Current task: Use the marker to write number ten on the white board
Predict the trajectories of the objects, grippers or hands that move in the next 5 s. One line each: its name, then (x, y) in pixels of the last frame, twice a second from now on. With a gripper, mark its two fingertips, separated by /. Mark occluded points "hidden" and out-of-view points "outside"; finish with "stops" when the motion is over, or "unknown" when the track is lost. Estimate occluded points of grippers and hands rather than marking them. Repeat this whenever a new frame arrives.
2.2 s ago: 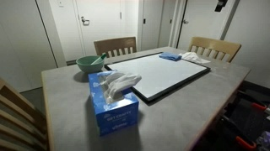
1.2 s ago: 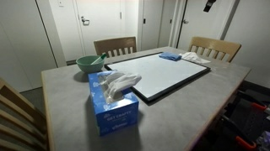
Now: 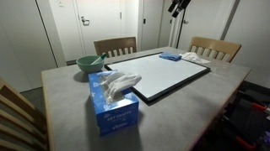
gripper: (170, 11)/(174, 16) (158, 13)/(165, 19) (146, 22)/(152, 26) (140, 28)/(146, 31) (137, 32)/(143, 36) (122, 43)/(128, 46) (114, 47)/(119, 50) (108, 50)/(113, 54) (103, 54)/(107, 58) (99, 57)/(104, 60) (98, 56)/(102, 60)

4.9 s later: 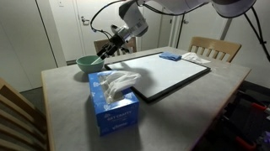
green and white marker: (97, 60) (97, 60) (97, 60) (97, 60) (97, 61) (97, 57) (98, 50) (112, 34) (123, 37) (134, 41) (137, 48)
gripper: (98, 56)/(102, 60) (98, 57)/(102, 60) (99, 58)/(102, 61) (99, 59)/(101, 61) (99, 60)/(100, 61) (98, 58)/(99, 59) (100, 46)/(101, 47) (111, 29)/(112, 29) (128, 25)/(129, 25) (135, 36)/(135, 36) (136, 43)/(137, 44)

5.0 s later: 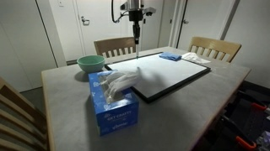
green and white marker: (137, 48) (139, 46) (138, 32) (129, 29) (129, 31) (138, 40) (145, 46) (147, 52) (146, 56) stops
gripper: (136, 43)/(137, 44) (138, 42)/(139, 43) (139, 28)/(139, 30) (128, 22)/(129, 24) (129, 26)/(129, 28) (139, 35)/(139, 37) (147, 42)/(147, 43) (148, 48)/(148, 49) (147, 51)/(147, 53) stops

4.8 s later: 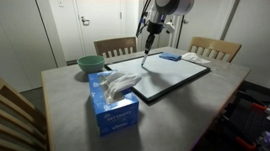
green and white marker: (146, 57) (149, 58) (152, 59) (151, 58) (150, 54) (150, 51) (150, 53) (150, 54) (150, 55) stops
gripper: (147, 52)/(146, 53) (149, 53)/(148, 54) (153, 53)/(152, 54) (153, 53)/(153, 54) (151, 49)/(151, 50) (150, 46)/(150, 47) (151, 48)/(151, 49) (152, 50)/(151, 51) (151, 51)/(151, 52) stops

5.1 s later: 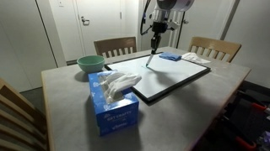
green and white marker: (151, 57) (153, 59) (157, 60) (159, 61) (162, 60) (160, 60) (159, 60) (157, 60) (155, 60) stops
gripper: (154, 53)/(153, 54) (157, 55)/(156, 56) (162, 57)/(161, 58) (165, 57)/(164, 58) (167, 56)/(166, 57) (165, 56)/(165, 57) (165, 58)/(164, 59) (163, 60)/(162, 60) (162, 60)/(161, 61) stops

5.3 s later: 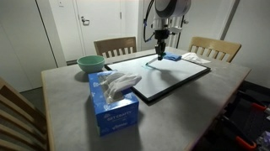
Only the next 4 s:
green and white marker: (154, 60) (148, 49) (140, 41) (126, 38) (113, 46) (107, 53) (106, 56) (105, 56) (104, 57)
gripper: (161, 59)/(160, 60) (156, 51)/(155, 52) (145, 39)/(145, 40) (132, 37)/(132, 37) (118, 46)/(118, 47) (114, 54)/(114, 55) (110, 55)/(111, 56) (109, 57)/(109, 58) (109, 57)/(109, 58)

